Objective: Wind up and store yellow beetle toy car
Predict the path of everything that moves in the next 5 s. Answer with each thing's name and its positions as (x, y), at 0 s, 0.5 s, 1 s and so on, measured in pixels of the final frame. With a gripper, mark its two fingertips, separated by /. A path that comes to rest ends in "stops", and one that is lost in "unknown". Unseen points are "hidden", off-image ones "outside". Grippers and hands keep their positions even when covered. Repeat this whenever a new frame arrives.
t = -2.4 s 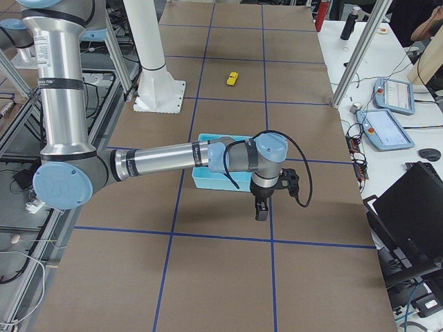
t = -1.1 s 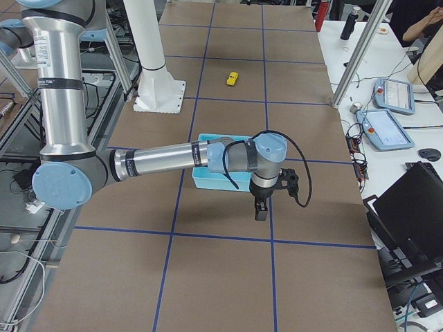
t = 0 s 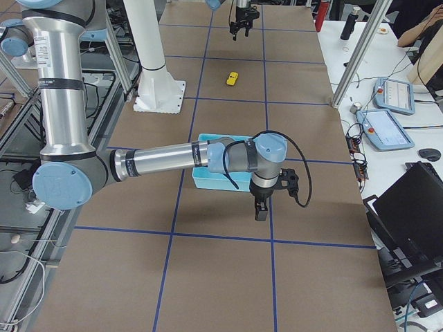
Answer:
yellow beetle toy car: (232, 79) (232, 79) (232, 79) (232, 79) (232, 79) (232, 79) (232, 79) (232, 79) (236, 74) (239, 67) (238, 63)
robot's left gripper: (247, 35)/(235, 39) (241, 48)/(226, 51) (242, 58)/(228, 57) (239, 69)/(226, 66) (239, 75)/(225, 72) (241, 77)/(228, 74) (239, 80)/(226, 77) (238, 80)/(229, 78) (241, 76)/(233, 75) (246, 67)/(238, 67) (247, 61)/(240, 61)

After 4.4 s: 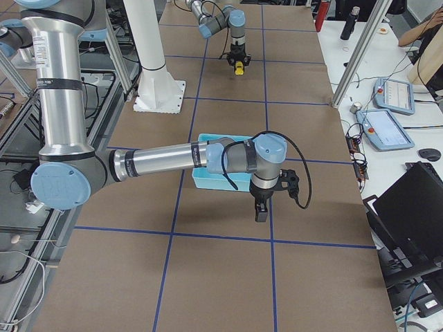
yellow beetle toy car: (239, 68) (238, 64) (238, 59) stops
robot's left gripper: (244, 69)/(237, 69) (248, 62)/(240, 62) (245, 59)/(237, 59) (242, 57)/(234, 57) (241, 59)/(234, 58) stops

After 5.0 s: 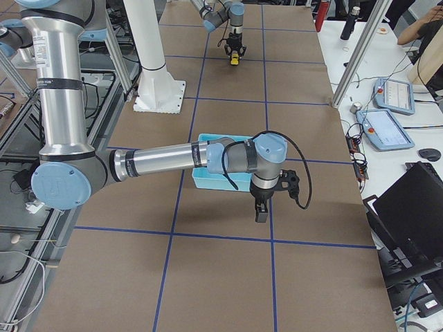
yellow beetle toy car: (235, 59) (236, 58) (237, 56) (238, 55) (237, 54) (237, 52) (236, 51) (236, 50) (236, 50) (236, 50) (235, 60)
robot's left gripper: (239, 60)/(232, 60) (240, 59)/(233, 58) (241, 58)/(234, 57) (242, 57)/(235, 56) (242, 56)/(235, 55) (241, 55)/(234, 54) (241, 53)/(234, 53) (240, 53)/(233, 52) (240, 53)/(233, 52) (240, 52)/(233, 51) (243, 50)/(232, 49)

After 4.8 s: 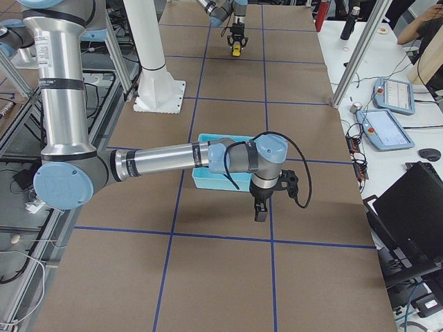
yellow beetle toy car: (236, 50) (235, 71) (234, 93) hidden hidden (231, 126) stops
robot's left gripper: (240, 52)/(233, 51) (246, 48)/(233, 47) (253, 36)/(240, 36) (257, 15)/(247, 17) outside/(249, 3) outside outside stops
robot's right gripper: (255, 197)/(257, 220) (255, 197)/(257, 219) (255, 197)/(257, 219) (254, 196)/(257, 218) (266, 172)/(273, 193) (267, 119)/(280, 133) (237, 98)/(253, 107) (221, 106)/(237, 110) (219, 115)/(236, 117) (224, 118)/(240, 119) (227, 116)/(243, 117)

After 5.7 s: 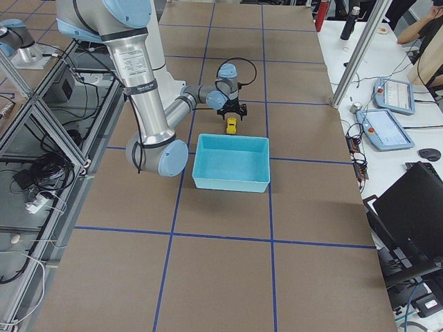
yellow beetle toy car: (231, 126) (230, 126) (228, 125) (227, 121) (227, 115) (226, 113) (225, 133) (224, 152) (225, 160) (228, 162) (229, 164)
robot's right gripper: (225, 119)/(241, 119) (222, 121)/(238, 122) (223, 122)/(235, 123) (226, 115)/(234, 116) (230, 100)/(239, 101) (221, 110)/(231, 111) (216, 134)/(226, 134) (219, 151)/(229, 151) (221, 159)/(231, 159) stops

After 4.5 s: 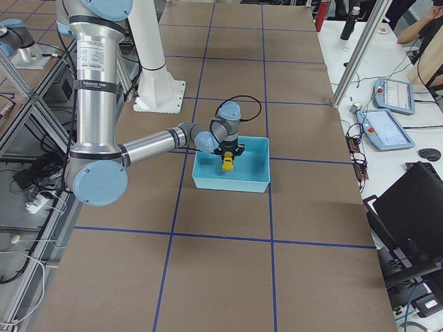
robot's right gripper: (223, 158)/(232, 159) (221, 159)/(233, 159) (219, 151)/(238, 152) (231, 134)/(250, 141) (247, 142)/(260, 158) (249, 183)/(253, 206) (245, 198)/(246, 221) (242, 202)/(242, 226) stops

